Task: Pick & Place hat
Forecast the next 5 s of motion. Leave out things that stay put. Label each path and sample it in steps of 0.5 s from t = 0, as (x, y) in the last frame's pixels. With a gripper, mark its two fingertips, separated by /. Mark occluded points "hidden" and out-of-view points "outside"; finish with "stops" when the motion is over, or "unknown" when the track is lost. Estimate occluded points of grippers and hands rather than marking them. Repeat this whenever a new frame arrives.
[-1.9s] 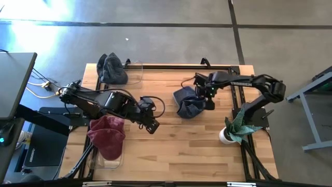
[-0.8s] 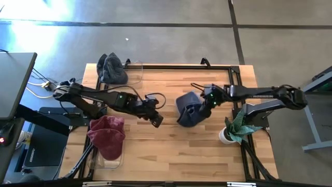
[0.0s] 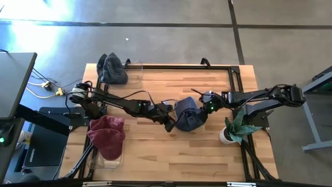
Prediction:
blue denim cap: (190, 114) (190, 114) (189, 113) (185, 109) (185, 108) (185, 109) (183, 110) (182, 111) (179, 114) (174, 117) (172, 118)
robot's left gripper: (176, 121)/(177, 123) (181, 122)/(182, 124) (185, 122)/(186, 124) (175, 116)/(176, 116) (180, 121)/(181, 121) (174, 120)/(174, 120) (170, 120)/(170, 120) (185, 118)/(185, 118) (181, 123)/(181, 123) (175, 126)/(175, 126) (160, 132)/(160, 132)
robot's right gripper: (195, 114)/(197, 112) (199, 104)/(202, 101) (197, 122)/(197, 121) (203, 113)/(203, 113) (193, 117)/(193, 117) (196, 117)/(196, 117) (189, 124)/(189, 124) (190, 118)/(190, 118) (194, 120)/(195, 120) (186, 130)/(186, 130) (178, 135)/(176, 130)

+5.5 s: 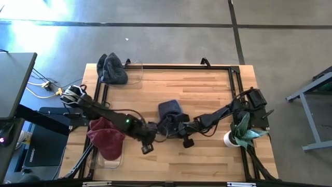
blue denim cap: (172, 119) (172, 120) (172, 121) (173, 123) (172, 123) (172, 123) (176, 123) (177, 120) (176, 120) (176, 120) (175, 127)
robot's left gripper: (151, 139)/(152, 139) (168, 136)/(167, 140) (165, 133)/(165, 138) (162, 138)/(162, 138) (162, 138)/(162, 138) (163, 131)/(163, 132) (165, 131)/(165, 136) (172, 129)/(171, 136) (176, 122)/(176, 129) (176, 121)/(176, 126) (174, 135)/(174, 135)
robot's right gripper: (174, 134)/(174, 134) (176, 136)/(176, 136) (176, 135)/(176, 135) (179, 133)/(177, 129) (184, 140)/(180, 134) (181, 137)/(181, 136) (181, 135)/(181, 135) (182, 129)/(182, 129) (180, 126)/(179, 125) (179, 126)/(179, 126) (183, 126)/(181, 121)

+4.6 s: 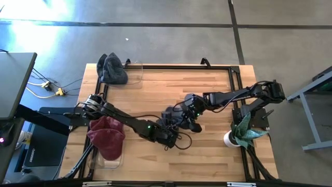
blue denim cap: (176, 119) (175, 128) (175, 128) (175, 127) (176, 131) (173, 135) (176, 133) (177, 132) (175, 128) (176, 127) (175, 122)
robot's left gripper: (176, 123)/(176, 127) (173, 136)/(173, 136) (172, 135)/(172, 135) (171, 134)/(171, 135) (174, 134)/(173, 140) (156, 145)/(156, 152) (146, 133)/(149, 138) (170, 136)/(172, 139) (171, 126)/(171, 126) (174, 134)/(174, 134) (169, 130)/(169, 130)
robot's right gripper: (179, 126)/(179, 126) (184, 125)/(183, 119) (180, 136)/(180, 136) (186, 128)/(186, 128) (184, 129)/(183, 125) (179, 153)/(176, 144) (179, 153)/(179, 146) (177, 143)/(178, 139) (188, 141)/(188, 140) (189, 143)/(189, 143) (187, 132)/(187, 132)

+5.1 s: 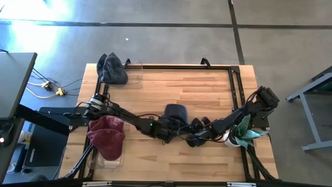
blue denim cap: (174, 121) (176, 122) (174, 119) (174, 119) (174, 120) (176, 126) (185, 130) (188, 133) (189, 136) (181, 139) (156, 106)
robot's left gripper: (165, 129)/(165, 129) (170, 130)/(170, 130) (165, 128)/(165, 128) (160, 146)/(160, 146) (154, 152)/(154, 152) (163, 130)/(164, 130) (180, 120)/(180, 130) (182, 119)/(183, 128) (186, 130)/(186, 131) (181, 136)/(181, 137) (163, 107)/(163, 108)
robot's right gripper: (190, 131)/(190, 131) (186, 136)/(186, 136) (189, 129)/(189, 129) (179, 138)/(179, 133) (179, 132)/(179, 131) (180, 129)/(180, 129) (185, 126)/(185, 126) (190, 129)/(189, 129) (190, 130)/(190, 129) (193, 119)/(191, 116) (204, 115)/(203, 110)

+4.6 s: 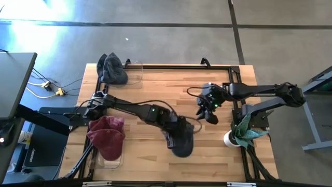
blue denim cap: (179, 139) (150, 98) (132, 70) (122, 67) (120, 69) (121, 71) stops
robot's left gripper: (180, 134)/(180, 135) (156, 99)/(156, 99) (129, 61)/(129, 61) (117, 53)/(118, 53) (115, 68)/(115, 69) (116, 68)/(117, 68) (110, 70)/(111, 71) (109, 56)/(115, 57) (133, 65)/(134, 65) (117, 74)/(117, 74) (129, 76)/(129, 76)
robot's right gripper: (196, 119)/(195, 115) (204, 112)/(204, 108) (200, 103)/(201, 99) (200, 91)/(202, 87) (201, 85)/(203, 81) (202, 80)/(204, 76) stops

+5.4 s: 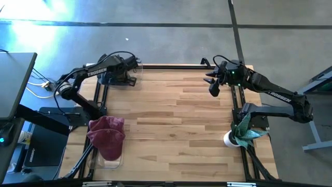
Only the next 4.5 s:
robot's left gripper: (123, 82)/(123, 82) (127, 71)/(127, 71) (127, 64)/(127, 64) (128, 65)/(128, 65) (130, 67)/(130, 67) (132, 70)/(132, 70) (136, 75)/(136, 75) (139, 86)/(139, 86) (137, 99)/(137, 99) (131, 107)/(131, 107)
robot's right gripper: (203, 79)/(205, 75) (204, 77)/(205, 73) (214, 78)/(214, 78) (207, 98)/(207, 98) (207, 104)/(207, 104) (207, 102)/(207, 102) stops

